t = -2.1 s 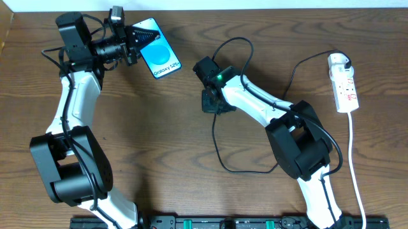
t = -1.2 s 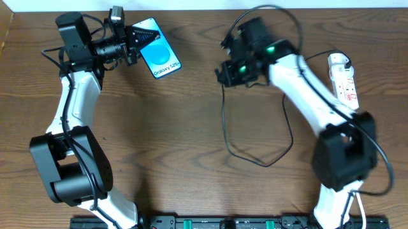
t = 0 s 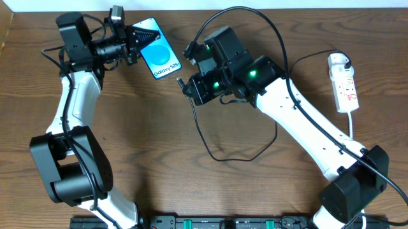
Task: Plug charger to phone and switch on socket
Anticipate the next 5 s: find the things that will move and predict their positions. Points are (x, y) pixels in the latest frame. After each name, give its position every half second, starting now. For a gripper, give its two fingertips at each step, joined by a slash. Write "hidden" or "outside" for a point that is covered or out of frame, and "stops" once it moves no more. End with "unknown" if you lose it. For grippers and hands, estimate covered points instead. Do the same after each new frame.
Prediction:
robot's right gripper: (185, 91)/(185, 91) (184, 92)/(184, 92) (182, 91)/(182, 91) (181, 90)/(181, 90) (182, 89)/(182, 89) (182, 87)/(182, 87) (181, 86)/(181, 86) (180, 84)/(180, 84) (179, 82)/(179, 82) stops

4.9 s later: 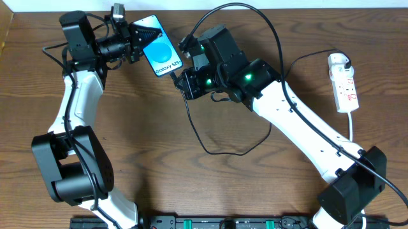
blue-screen Galaxy phone: (157, 46) (161, 48) (163, 57) (179, 74) (192, 90) (197, 104) (196, 109) (194, 111) (193, 111) stops
black charger cable: (258, 105) (258, 106) (258, 110) (263, 119) (269, 126) (274, 131) stops
robot's left gripper: (164, 33)/(164, 33) (168, 35)/(168, 35) (170, 41)/(170, 40) (185, 63)/(185, 63) (207, 83)/(207, 82) (207, 102)/(208, 101) (203, 105)/(204, 105) (201, 106)/(205, 104) (195, 103)/(206, 98) (187, 103)/(201, 97) (171, 102)/(187, 97)
robot's right gripper: (177, 82)/(177, 82) (177, 84)/(182, 83) (194, 79)/(206, 76) (221, 69)/(235, 67) (224, 72)/(239, 70) (225, 74)/(240, 72) stops

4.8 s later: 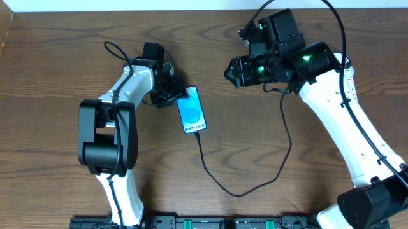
robot's left gripper: (175, 103)/(191, 98) (158, 101)/(175, 96) (132, 66)/(156, 60) (119, 64)/(155, 56) stops
robot's right gripper: (227, 74)/(242, 72) (228, 74)/(244, 71) (242, 69)/(248, 68) (304, 58)/(304, 58) (369, 63)/(369, 63) (366, 72)/(366, 72) (357, 77)/(357, 77) (358, 76)/(358, 76) (357, 74)/(357, 74) (352, 76)/(352, 76) (352, 77)/(352, 77)

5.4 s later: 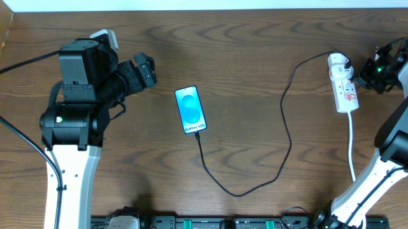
robot's right gripper: (351, 78)/(351, 78) (350, 80)/(350, 80) (352, 77)/(352, 77) (390, 66)/(390, 66) (376, 70)/(376, 70) (357, 78)/(357, 78) (354, 78)/(354, 78) (351, 77)/(351, 77) (350, 80)/(350, 80) (350, 80)/(350, 80) (364, 68)/(364, 68)

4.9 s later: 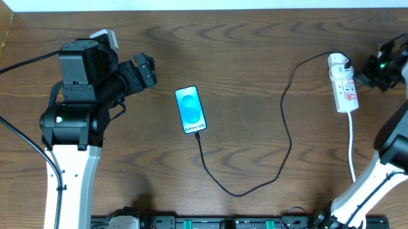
robot's right gripper: (356, 75)/(356, 75) (391, 50)/(391, 50) (339, 49)/(339, 49) (283, 65)/(289, 64) (266, 70)/(306, 61) (270, 68)/(311, 59) (301, 47)/(346, 44) (319, 75)/(361, 77) (311, 116)/(348, 117) (307, 123)/(343, 125) (302, 127)/(337, 127)

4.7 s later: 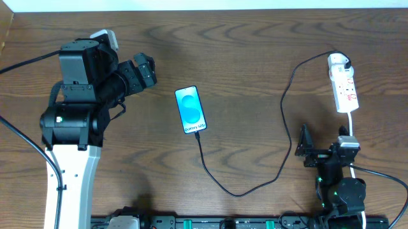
robot's left gripper: (119, 65)/(156, 56) (119, 65)/(156, 56) (119, 65)/(156, 56) (119, 66)/(155, 58) (102, 71)/(141, 62) (102, 95)/(140, 91) (106, 119)/(145, 121) (110, 130)/(147, 131) (114, 134)/(150, 135) stops

